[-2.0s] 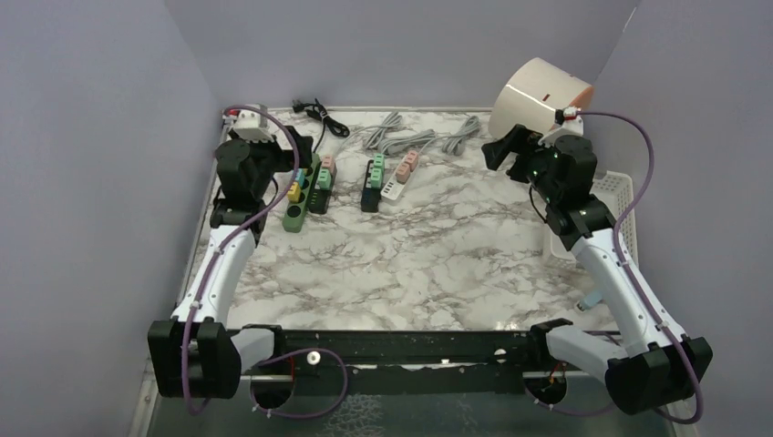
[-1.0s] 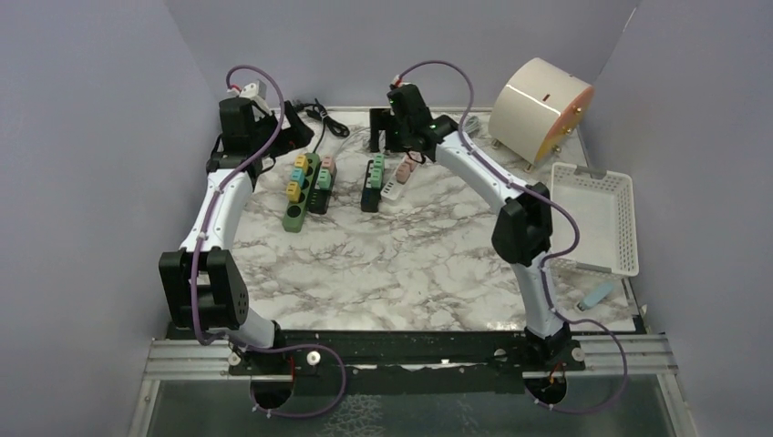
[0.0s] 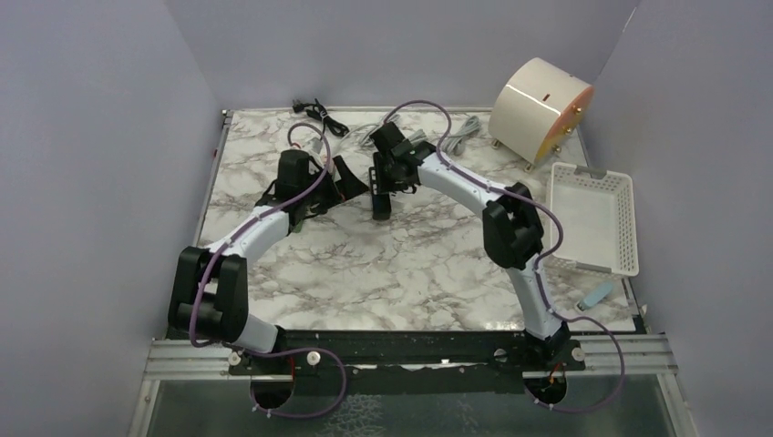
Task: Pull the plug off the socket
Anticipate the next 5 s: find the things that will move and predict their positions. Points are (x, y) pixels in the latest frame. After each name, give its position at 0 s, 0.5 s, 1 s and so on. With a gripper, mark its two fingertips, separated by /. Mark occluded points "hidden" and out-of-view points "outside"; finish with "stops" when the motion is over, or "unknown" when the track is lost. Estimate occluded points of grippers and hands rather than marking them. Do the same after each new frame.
green plug: hidden hidden (413, 208) (411, 235) (411, 258) stops
green plug: hidden (376, 159) (381, 169) (387, 173) (391, 175) (387, 178) (384, 173) (398, 174) (426, 206) (431, 252) (427, 268)
black power strip: (379, 193) (371, 190) (370, 192) (371, 192) (371, 192) (368, 196) (369, 192) (370, 181) (363, 162) (377, 159) (374, 159)
robot's left gripper: (343, 198)/(366, 187) (370, 207)/(386, 198) (377, 215)/(383, 211) (375, 203)/(381, 201) (370, 210)/(377, 210) (367, 212)/(374, 212) (369, 212)/(376, 212) (365, 200)/(372, 199) (368, 167)/(375, 165) (367, 167)/(389, 162) (372, 212)/(395, 212)
robot's right gripper: (380, 190)/(389, 189) (374, 184)/(383, 185) (389, 182)/(398, 181) (425, 272)/(432, 270) (405, 243)/(428, 235) (390, 188)/(410, 188) (383, 178)/(389, 179) (404, 167)/(409, 168) (432, 239)/(437, 239) (432, 255)/(437, 255) (421, 267)/(430, 267)

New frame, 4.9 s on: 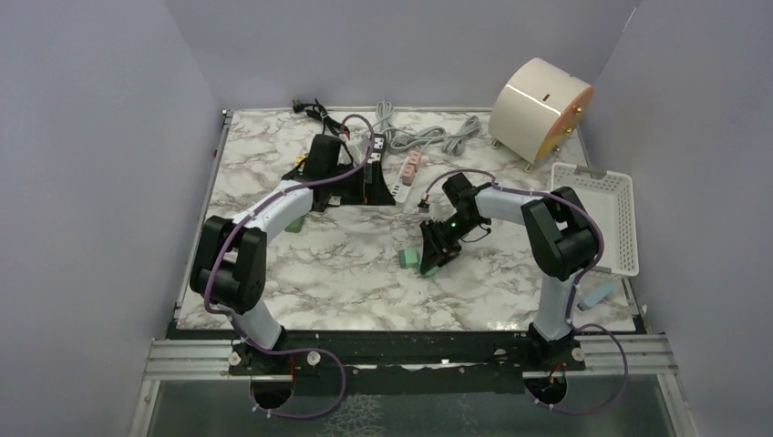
green plug: (408, 257) (408, 257) (408, 257) (409, 259) (408, 265) (406, 273) (403, 278) (403, 281) (395, 276) (383, 259) (381, 251)
green plug: (428, 268) (427, 265) (426, 266) (425, 266) (424, 266) (424, 266) (420, 267) (417, 266) (416, 265) stops
robot's left gripper: (371, 202)/(394, 202) (380, 227)/(401, 230) (397, 242)/(407, 246) (401, 247)/(409, 251) (406, 254)/(408, 255) (394, 258)/(408, 264) (397, 266)/(409, 274) (404, 273)/(412, 281) (390, 267)/(400, 272) (369, 247)/(378, 245) (373, 248)/(379, 244)
robot's right gripper: (423, 269)/(430, 269) (424, 244)/(442, 239) (432, 264)/(442, 266) (426, 259)/(435, 263) (427, 258)/(432, 261) (424, 258)/(435, 262) (428, 261)/(428, 261) (432, 266)/(437, 267) (435, 255)/(444, 256) (432, 254)/(440, 255) (420, 266)/(427, 267)

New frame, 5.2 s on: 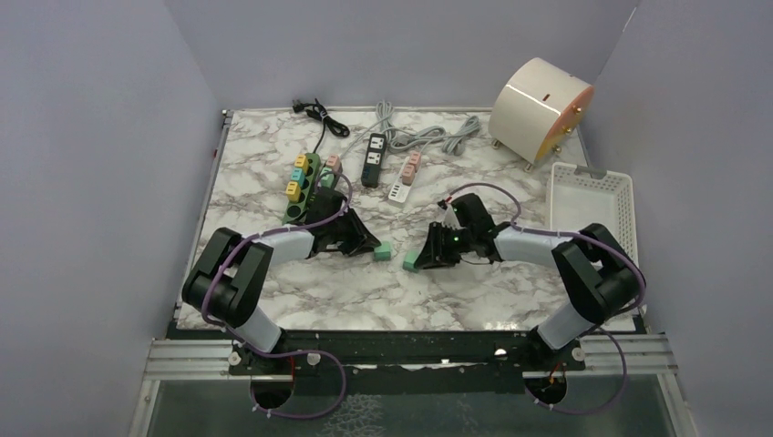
green plug: (412, 260) (400, 246) (397, 242) (393, 240) stops
pink plug: (407, 174) (407, 174) (407, 174) (407, 174) (407, 174) (407, 174) (407, 175) (408, 179) (406, 174) (414, 198) (424, 242)
robot's left gripper: (373, 248)/(378, 245) (375, 244)/(379, 241) (380, 231)/(383, 228) (372, 239)/(375, 237) (360, 236)/(373, 227) (347, 194)/(371, 187) (340, 199)/(367, 194) (359, 200)/(384, 196) (387, 202)/(409, 198) (401, 196)/(408, 195) (389, 197)/(397, 197)
robot's right gripper: (416, 263)/(423, 265) (402, 249)/(408, 250) (402, 246)/(408, 246) (395, 239)/(401, 238) (390, 230)/(398, 228) (385, 145)/(402, 142) (397, 171)/(416, 169) (407, 177)/(414, 176) (401, 175)/(408, 175) (414, 171)/(420, 170) (422, 232)/(426, 231)

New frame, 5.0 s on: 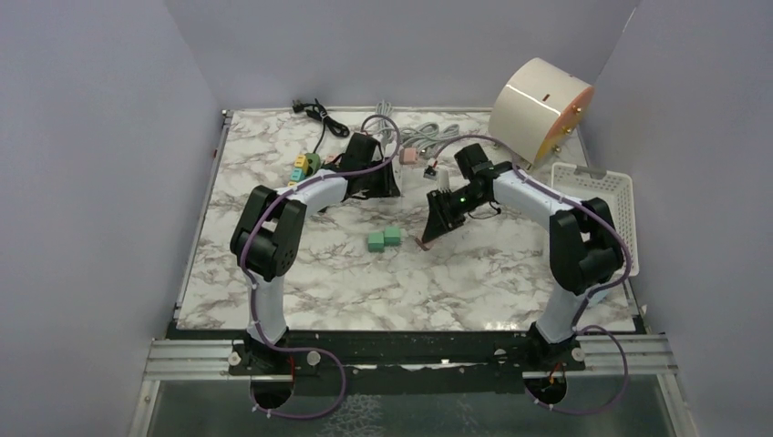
pink plug: (424, 243) (438, 249) (438, 247) (438, 247) (438, 247) (438, 247) (438, 247) (436, 246) (436, 245) (434, 245) (427, 244)
pink plug: (408, 155) (412, 154) (412, 163) (415, 164) (433, 155) (450, 216) (459, 270) (454, 255) (454, 250) (452, 249) (444, 246)
white power strip: (394, 170) (396, 171) (397, 180) (396, 179) (387, 162) (393, 146) (403, 144) (401, 154) stops
robot's left gripper: (390, 194)/(398, 193) (389, 192)/(396, 192) (390, 198)/(398, 199) (390, 196)/(399, 197) (389, 190)/(398, 190) (384, 168)/(393, 167) (396, 167)/(408, 165) (388, 147)/(415, 145) (365, 187)/(394, 186) (319, 182)/(349, 177) (281, 205)/(309, 191)
robot's right gripper: (424, 238)/(428, 237) (430, 244)/(444, 241) (408, 166)/(427, 164) (405, 161)/(417, 163) (417, 155)/(422, 156) (441, 192)/(445, 192) (453, 268)/(458, 270) (446, 248)/(455, 251) (458, 236)/(472, 238) (457, 246)/(466, 249) (446, 240)/(452, 242)

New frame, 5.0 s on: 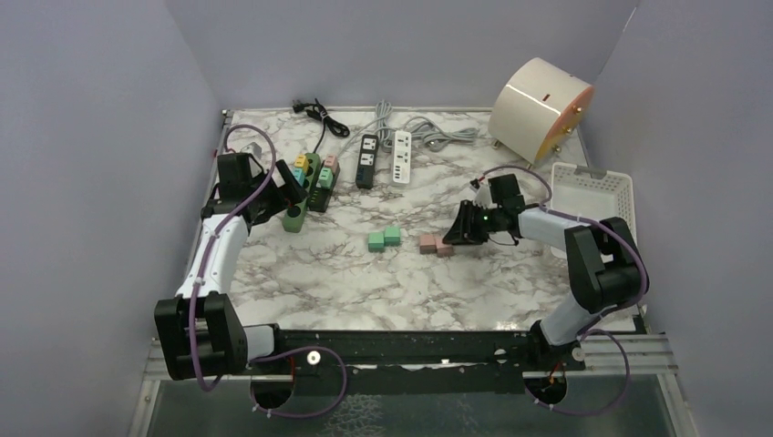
green plug: (325, 177) (325, 177) (325, 177) hidden (321, 166) (322, 162) hidden hidden (366, 130) (370, 139) (376, 144)
pink plug: (331, 163) (331, 163) (331, 163) hidden (326, 152) hidden hidden hidden (351, 133) (365, 127) (371, 133)
black power strip: (322, 188) (322, 188) (322, 187) (321, 184) (321, 179) (320, 177) (321, 176) (328, 177) (348, 161) (359, 156) (363, 160)
robot's left gripper: (280, 208)/(307, 193) (276, 210)/(301, 195) (277, 209)/(302, 194) (283, 214)/(307, 199) (309, 173)/(326, 172) (332, 144)/(339, 152) (327, 131)/(334, 138) (307, 102)/(310, 117) (317, 144)/(320, 135) (355, 175)/(371, 168) (373, 181)/(378, 179)
robot's right gripper: (444, 239)/(450, 241) (405, 168)/(419, 166) (322, 175)/(344, 168) (320, 188)/(341, 181) (327, 179)/(327, 179) (323, 180)/(343, 173) (308, 165)/(331, 158) (324, 164)/(330, 163) (350, 158)/(357, 156) (363, 151)/(371, 150) (369, 153)/(376, 152)

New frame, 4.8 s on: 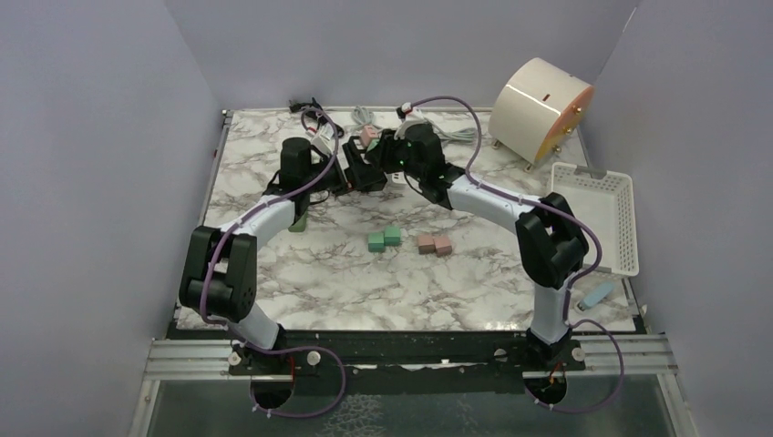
green plug: (376, 243) (376, 243) (376, 243) (376, 243) (376, 243) (388, 246) stops
green plug: (393, 237) (393, 237) (393, 237) (393, 237) (393, 237) (411, 237) stops
green plug: (373, 146) (379, 141) (390, 168) (362, 227) (353, 240) stops
pink plug: (368, 135) (374, 130) (360, 124) (332, 133) (332, 135) (332, 135) (337, 137) (347, 143) (360, 147) (392, 162) (332, 152)
black power strip: (366, 167) (366, 169) (365, 168) (364, 168) (364, 168) (364, 168) (364, 168) (366, 173) (366, 174) (370, 175) (380, 181)
black power strip: (361, 163) (366, 156) (350, 149) (323, 157) (321, 159) (321, 159) (322, 160) (334, 165) (345, 165) (372, 173) (321, 173)
robot's left gripper: (364, 182)/(381, 175) (372, 180)/(377, 177) (357, 171)/(363, 168) (328, 178)/(334, 175) (325, 181)/(331, 178) (324, 180)/(331, 178) (324, 181)/(331, 179) (334, 188)/(341, 187) (335, 187)/(342, 186) (354, 192)/(362, 191) (315, 185)/(324, 180)
robot's right gripper: (367, 154)/(374, 153) (373, 148)/(380, 148) (385, 178)/(389, 174) (358, 232)/(362, 229) (350, 246)/(354, 243) (350, 249)/(361, 237) (346, 205)/(364, 191) (346, 157)/(366, 153) (345, 142)/(350, 142) (393, 158)/(397, 161) (431, 153)/(431, 153)

